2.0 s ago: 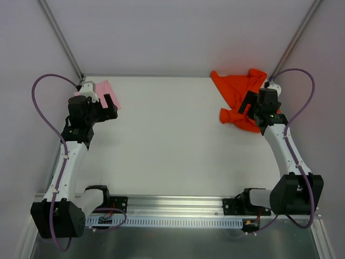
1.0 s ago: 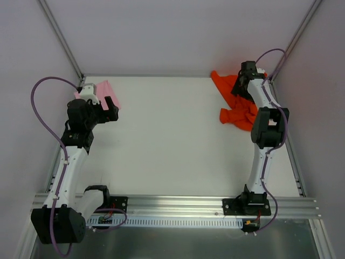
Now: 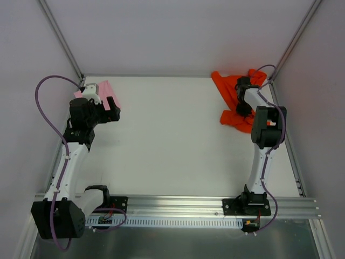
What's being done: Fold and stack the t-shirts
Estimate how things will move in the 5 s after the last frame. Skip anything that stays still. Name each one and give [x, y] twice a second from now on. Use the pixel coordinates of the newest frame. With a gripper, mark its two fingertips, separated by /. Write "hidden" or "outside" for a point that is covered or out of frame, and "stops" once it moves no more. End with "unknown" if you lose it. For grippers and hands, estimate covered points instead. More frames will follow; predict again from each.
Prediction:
orange t-shirt: [244, 100] [213, 125] [209, 142] [209, 143] [209, 143] [209, 143] [209, 143] [206, 142] [194, 139] [180, 140] [171, 140]
robot's left gripper: [100, 110]/[119, 109] [107, 110]/[125, 110] [118, 107]/[135, 108] [155, 98]/[170, 99] [176, 107]/[191, 108] [185, 109]/[198, 111] [183, 112]/[192, 114] [184, 113]/[184, 113] [142, 125]/[143, 125] [112, 155]/[114, 154] [123, 125]/[143, 121]
robot's right gripper: [245, 117]/[245, 117] [205, 129]/[205, 129] [216, 160]/[235, 159] [215, 139]/[233, 141] [212, 139]/[230, 143] [214, 140]/[232, 143] [215, 140]/[234, 144] [218, 142]/[232, 144] [226, 134]/[226, 134] [218, 102]/[218, 102] [222, 127]/[222, 127]

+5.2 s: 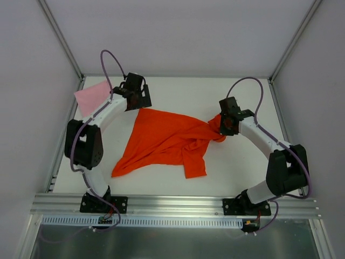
robot's left gripper: [132, 109]/[148, 106] [134, 106]/[147, 103] [138, 110]/[147, 108] [141, 110]/[141, 109] [124, 102]/[124, 102] [128, 100]/[130, 99] [126, 103]/[134, 101] [125, 107]/[131, 105] [127, 106]/[127, 106] [124, 104]/[125, 104] [124, 102]/[125, 102]
robot's right gripper: [225, 134]/[225, 134] [226, 134]/[226, 134] [226, 132]/[227, 132] [226, 131]/[227, 131] [216, 110]/[216, 110] [211, 108]/[211, 108] [211, 109]/[211, 109] [211, 109]/[211, 109] [211, 109]/[211, 109] [215, 121]/[216, 121] [216, 139]/[233, 142]

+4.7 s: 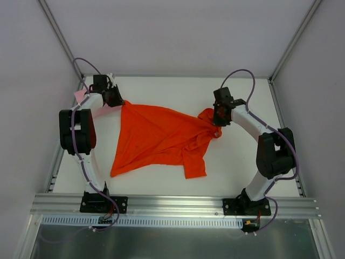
robot's left gripper: [124, 103]/[125, 103] [125, 102]/[125, 102] [125, 102]/[125, 102] [125, 102]/[125, 102] [125, 102]/[125, 102] [124, 98]/[124, 98] [123, 96]/[123, 96] stops
robot's right gripper: [217, 125]/[218, 125] [214, 130]/[232, 133] [203, 107]/[218, 106] [200, 121]/[210, 118] [208, 124]/[208, 124] [235, 99]/[235, 99] [224, 139]/[229, 141] [220, 119]/[235, 122] [216, 119]/[226, 121] [216, 119]/[223, 120] [219, 118]/[219, 118]

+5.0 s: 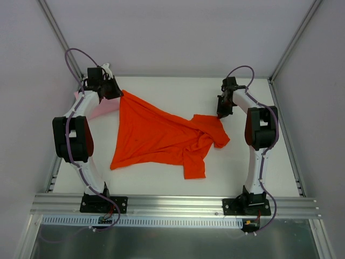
orange t-shirt: [160, 136] [167, 132] [174, 95] [166, 78] [167, 88] [170, 85] [178, 85] [179, 127] [165, 136] [169, 113] [174, 89]
robot's left gripper: [122, 94]/[123, 94] [125, 90]/[126, 90] [126, 50]/[127, 50] [98, 25]/[98, 25] [90, 57]/[91, 57] [85, 54]/[86, 54] [79, 48]/[79, 48] [37, 79]/[38, 79] [95, 89]/[95, 88] [103, 86]/[103, 86] [92, 59]/[93, 59]
robot's right gripper: [219, 118]/[219, 118] [219, 89]/[219, 89] [235, 20]/[235, 20] [239, 24]/[239, 24] [248, 36]/[248, 36] [260, 39]/[260, 39] [273, 34]/[274, 34] [316, 85]/[316, 85] [245, 68]/[245, 68] [229, 64]/[229, 64] [263, 27]/[263, 27]

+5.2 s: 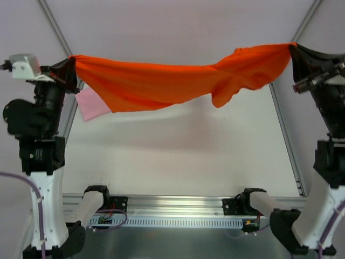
orange t-shirt: [175, 81] [178, 124] [172, 138] [169, 129] [169, 121] [168, 117] [168, 114] [168, 110] [168, 113] stops
robot's left gripper: [72, 56]/[73, 56] [67, 70]/[68, 70] [104, 97]/[104, 97] [111, 86]/[111, 86] [113, 79]/[113, 79] [114, 73]/[114, 73] [115, 69]/[115, 68] [115, 67]/[115, 67] [115, 78]/[116, 77] stops
robot's right gripper: [293, 43]/[293, 43] [292, 65]/[292, 65] [229, 82]/[229, 82] [218, 67]/[218, 67] [216, 62]/[216, 62] [215, 61]/[215, 61] [215, 55]/[215, 55] [214, 55]/[214, 55] [213, 68]/[213, 68] [215, 65]/[215, 65] [217, 69]/[217, 69]

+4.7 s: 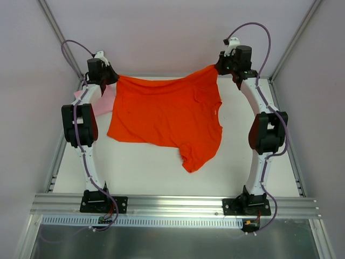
orange t-shirt: [168, 113] [168, 115] [168, 113] [168, 110] [168, 108] [168, 108] [168, 110] [168, 112] [168, 116] [168, 119] [169, 121]
robot's left gripper: [118, 76]/[118, 76] [116, 76]/[116, 76] [114, 71]/[114, 71] [115, 71]/[116, 71] [116, 68]/[116, 67] [116, 66]/[116, 65] [118, 69]/[118, 69] [118, 80]/[119, 80] [116, 78]/[117, 78] [113, 81]/[113, 81] [116, 89]/[117, 90]
robot's right gripper: [216, 66]/[216, 66] [218, 71]/[218, 71] [217, 59]/[217, 59] [214, 62]/[214, 62] [216, 54]/[216, 54] [216, 54]/[216, 54] [214, 63]/[214, 63] [216, 65]/[216, 65] [216, 79]/[216, 79] [217, 85]/[217, 85] [218, 93]/[218, 93]

